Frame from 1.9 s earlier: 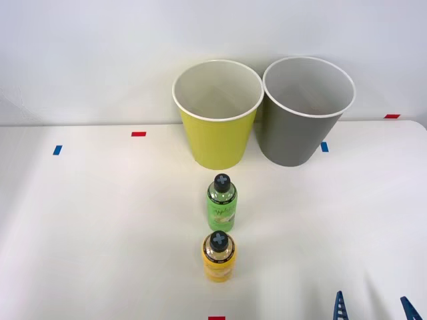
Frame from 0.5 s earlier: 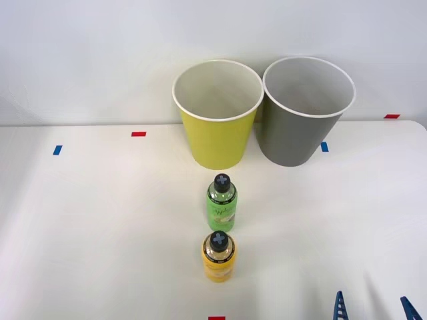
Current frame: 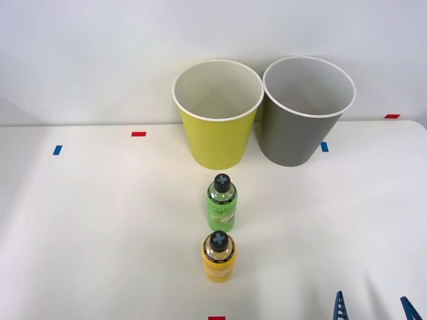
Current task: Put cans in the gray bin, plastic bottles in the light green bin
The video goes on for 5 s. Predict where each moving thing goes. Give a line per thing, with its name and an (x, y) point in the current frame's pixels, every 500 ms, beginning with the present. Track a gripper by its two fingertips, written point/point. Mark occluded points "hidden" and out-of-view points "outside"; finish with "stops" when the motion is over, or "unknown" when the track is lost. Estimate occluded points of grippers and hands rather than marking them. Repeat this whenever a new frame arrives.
robot's right gripper: (343, 295)/(401, 300) (343, 295)/(401, 300) (343, 295)/(401, 300) (343, 295)/(401, 300) (343, 295)/(401, 300) (343, 295)/(401, 300) (339, 300)/(396, 304) (313, 310)/(368, 291) (295, 315)/(342, 282) (266, 313)/(306, 267) outside/(280, 268)

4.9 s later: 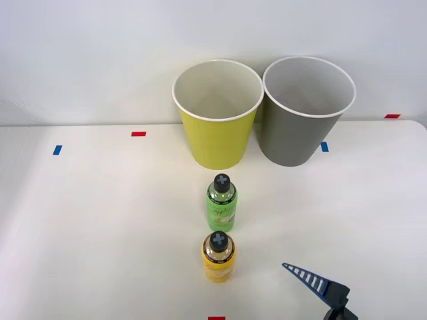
yellow lemon drink bottle: (219, 258) (219, 258) (219, 258) (219, 258) (219, 258) (219, 258) (219, 258) (222, 255) (229, 250) (236, 244) (262, 223)
robot's right gripper: outside/(283, 269) (234, 310)/(270, 260) (216, 285)/(253, 243) (195, 269)/(230, 229) (190, 261)/(225, 223) (192, 265)/(225, 225) (191, 267)/(224, 227) (194, 265)/(218, 236) (201, 252)/(207, 245) (218, 239)/(224, 233) (250, 218)/(256, 213)

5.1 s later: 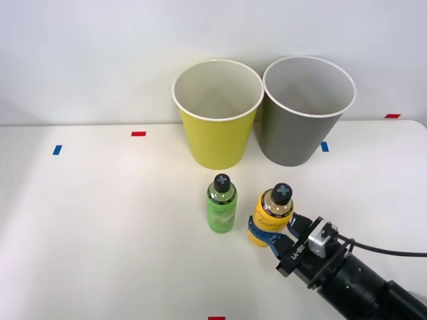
yellow lemon drink bottle: (271, 216) (291, 172) (283, 119) (248, 54) (232, 35) (218, 31) (218, 61) (226, 110) (222, 133) stops
robot's right gripper: (256, 208)/(261, 203) (274, 164)/(280, 160) (262, 109)/(268, 105) (233, 47)/(241, 44) (215, 21)/(223, 19) (206, 26)/(214, 23) (191, 33)/(218, 23) (184, 38)/(227, 21) (211, 54)/(254, 35) (252, 97)/(294, 77) (302, 164)/(342, 145)

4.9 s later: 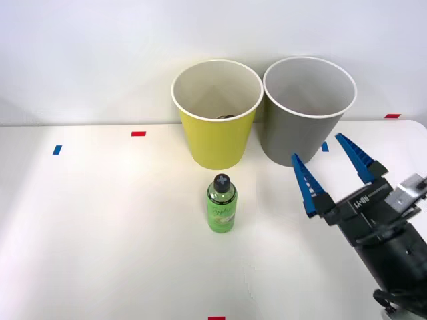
robot's right gripper: (296, 155)/(336, 137) (330, 212)/(376, 197) (346, 247)/(400, 238) (356, 255)/(411, 249) (351, 255)/(406, 249) (333, 262)/(387, 253) (326, 291)/(381, 278) (327, 311)/(387, 306) (321, 318)/(382, 313) outside/(383, 316) outside/(383, 316)

